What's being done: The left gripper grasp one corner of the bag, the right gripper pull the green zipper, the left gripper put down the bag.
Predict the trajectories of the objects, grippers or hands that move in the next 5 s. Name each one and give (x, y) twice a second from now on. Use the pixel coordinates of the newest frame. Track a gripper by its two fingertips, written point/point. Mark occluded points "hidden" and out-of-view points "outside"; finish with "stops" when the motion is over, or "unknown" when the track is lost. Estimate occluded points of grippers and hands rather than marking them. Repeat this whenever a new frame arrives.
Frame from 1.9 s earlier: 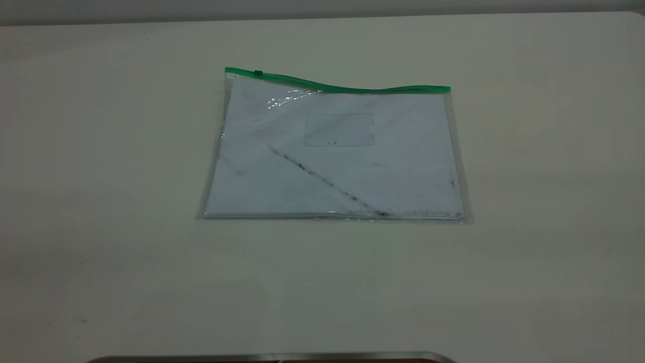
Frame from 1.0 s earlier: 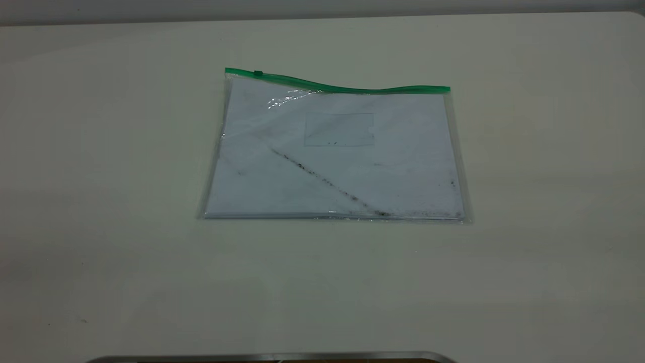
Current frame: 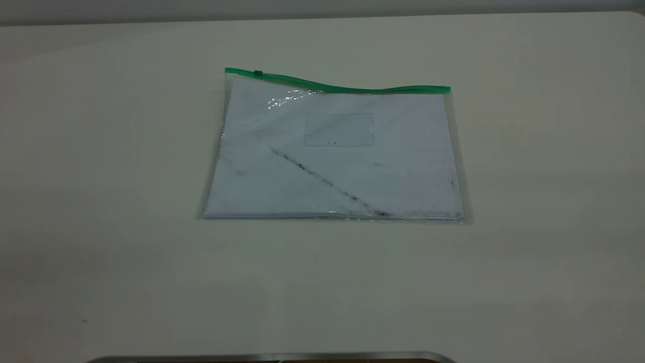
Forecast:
clear document bag with green zipper: (335, 150) (335, 150) (335, 150) (335, 150) (335, 150) (335, 150) (335, 150) (336, 149) (316, 149) (301, 154) (290, 164)
robot's left gripper: outside outside outside (15, 35)/(55, 26) (127, 63)/(153, 56) (212, 89)/(233, 85) (230, 105)/(250, 101) (251, 106)/(259, 104) (257, 59)/(259, 60) (229, 74)/(229, 76) (241, 70)/(241, 73)
robot's right gripper: outside outside (604, 26)/(641, 24) (406, 25)/(435, 23) (345, 33)/(370, 38) (343, 34)/(367, 39) (340, 28)/(364, 35) (338, 23)/(362, 31) (338, 3)/(362, 6) outside (261, 48)/(282, 42)

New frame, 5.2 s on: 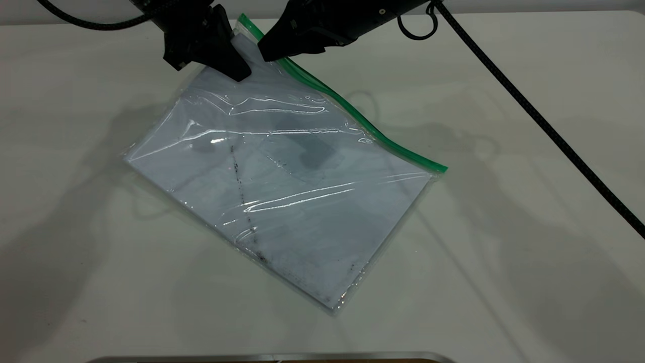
clear document bag with green zipper: (285, 169) (288, 170) (290, 170) (291, 170) (291, 169) (279, 157) (265, 135) (253, 119) (231, 99) (225, 89) (221, 74)
robot's left gripper: (249, 71)/(248, 74) (257, 71)/(257, 73) (259, 70)/(258, 72) (259, 69)/(259, 72) (259, 66)/(259, 69) (254, 52)/(254, 55) (260, 20)/(260, 23) (262, 3)/(262, 6) outside outside outside
robot's right gripper: (261, 50)/(282, 45) (262, 45)/(283, 39) (266, 49)/(282, 45) (270, 49)/(277, 47) (274, 49)/(275, 48) (279, 44)/(280, 44) (299, 28)/(301, 27) (305, 26)/(307, 26) (301, 19)/(303, 19) (302, 19)/(304, 18) (311, 27)/(314, 26)

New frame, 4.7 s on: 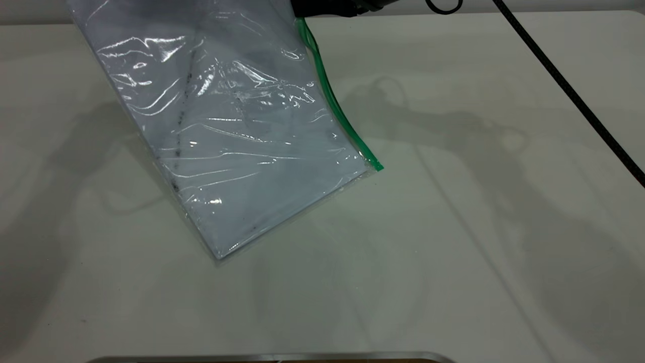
clear document bag with green zipper: (223, 85) (219, 66) (214, 49) (208, 35) (207, 40) (213, 80) (270, 156) (279, 167) (285, 175) stops
robot's left gripper: outside outside outside outside outside outside (268, 43)/(273, 44) outside outside outside outside
robot's right gripper: (304, 18)/(306, 18) (328, 55)/(330, 54) (347, 94)/(350, 92) (363, 111)/(366, 109) (359, 112)/(367, 108) (338, 18)/(359, 9) outside outside outside outside outside

